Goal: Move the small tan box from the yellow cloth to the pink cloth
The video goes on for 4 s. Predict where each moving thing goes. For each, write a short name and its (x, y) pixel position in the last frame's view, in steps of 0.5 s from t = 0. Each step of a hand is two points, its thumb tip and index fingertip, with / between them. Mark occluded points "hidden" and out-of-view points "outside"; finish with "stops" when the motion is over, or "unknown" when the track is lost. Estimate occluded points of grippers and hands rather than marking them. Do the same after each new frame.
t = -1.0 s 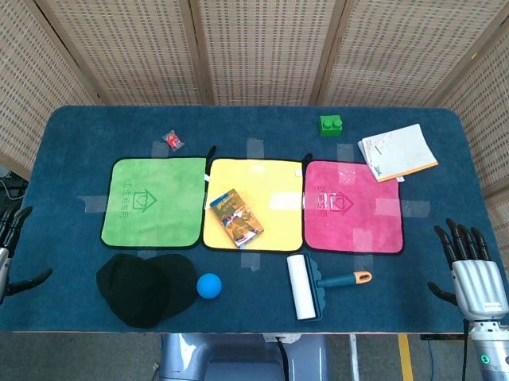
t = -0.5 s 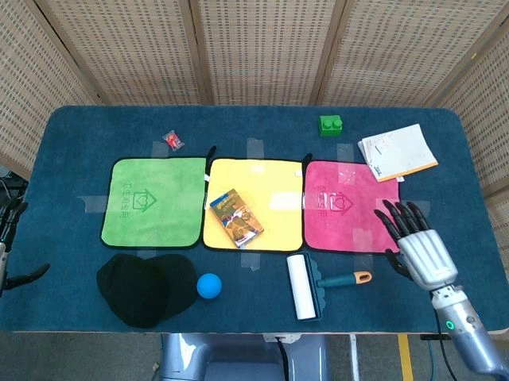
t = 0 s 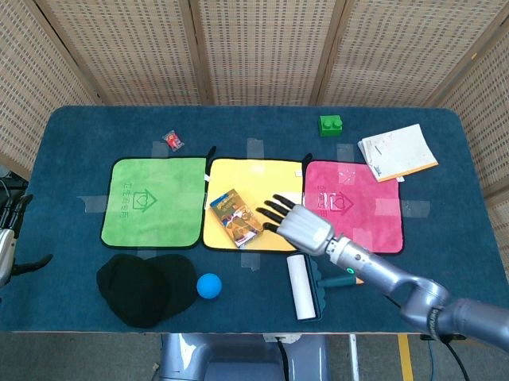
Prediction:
small tan box: (237, 218) (237, 218) (237, 218) (255, 208) (283, 198) (311, 193) (337, 192) (346, 192) (346, 192)
right robot hand: (264, 225)/(257, 210) (222, 241)/(215, 229) (218, 234)/(212, 222) (236, 221)/(232, 211) (260, 209)/(259, 199) (286, 201)/(287, 191) (315, 199)/(318, 190) (338, 209)/(339, 193) (402, 245)/(402, 195)

